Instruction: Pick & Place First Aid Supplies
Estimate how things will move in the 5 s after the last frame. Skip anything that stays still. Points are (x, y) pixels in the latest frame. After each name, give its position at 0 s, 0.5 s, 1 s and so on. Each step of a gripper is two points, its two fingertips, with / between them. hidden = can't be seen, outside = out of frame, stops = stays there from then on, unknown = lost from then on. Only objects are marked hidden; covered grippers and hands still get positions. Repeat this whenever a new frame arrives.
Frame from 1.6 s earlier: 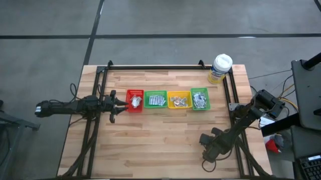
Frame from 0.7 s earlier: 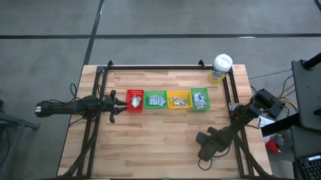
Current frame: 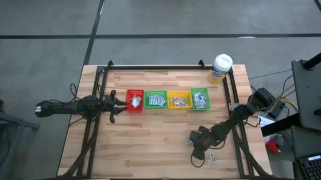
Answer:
robot's right gripper: (193, 146)/(193, 146) (196, 149)/(196, 149) (194, 148)/(194, 148) (194, 147)/(194, 145) (191, 143)/(190, 140) (191, 143)/(190, 139) (190, 144)/(189, 140) (190, 143)/(189, 140) (189, 142)/(189, 142) (189, 142)/(189, 142) (187, 140)/(187, 140)

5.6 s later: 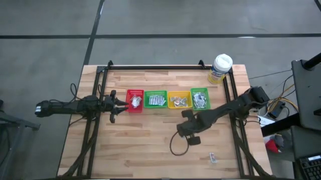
small silver packet: hidden (180, 111) (180, 108) (180, 105) (181, 103) hidden hidden hidden hidden hidden (179, 99)
robot's right gripper: (185, 131)/(185, 131) (184, 108)/(184, 108) (187, 93)/(187, 93) (186, 95)/(186, 95) (186, 96)/(186, 96) (185, 99)/(185, 99) (184, 100)/(184, 100) (183, 100)/(183, 100) (180, 99)/(182, 98) (173, 112)/(175, 110) (190, 138)/(190, 136)

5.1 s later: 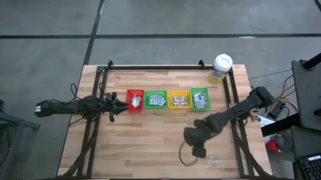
robot's right gripper: (193, 143)/(194, 141) (209, 161)/(209, 158) (214, 160)/(214, 158) (214, 162)/(215, 159) (211, 165)/(215, 160) (211, 162)/(217, 158) (209, 163)/(216, 158) (210, 161)/(216, 158) (212, 159)/(215, 158) (213, 157)/(214, 156) (213, 157)/(214, 157)

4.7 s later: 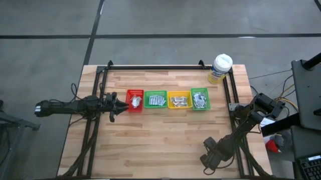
small silver packet: hidden hidden hidden (189, 135) (183, 116) (177, 104) (176, 98) hidden hidden hidden hidden
robot's right gripper: (213, 157)/(214, 156) (213, 157)/(213, 157) (206, 154)/(206, 154) (189, 134)/(189, 134) (186, 115)/(186, 115) (177, 102)/(178, 102) (181, 94)/(181, 94) (181, 94)/(181, 94) (180, 98)/(180, 98) (180, 101)/(180, 100) (181, 102)/(181, 102)

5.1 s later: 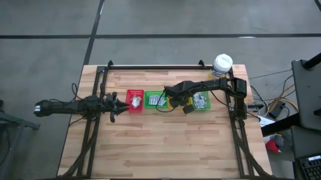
robot's right gripper: (181, 102)/(181, 102) (181, 100)/(181, 99) (182, 100)/(181, 97) (182, 96)/(182, 93) (184, 102)/(183, 100) (192, 110)/(192, 107) (200, 108)/(200, 106) (206, 105)/(205, 103) (206, 111)/(205, 109) (207, 112)/(206, 111) (207, 118)/(206, 116)

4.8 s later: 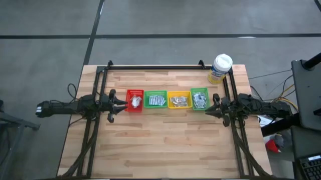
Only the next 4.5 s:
robot's right gripper: (205, 113)/(205, 111) (208, 119)/(206, 117) (204, 113)/(204, 111) (202, 109)/(202, 107) stops

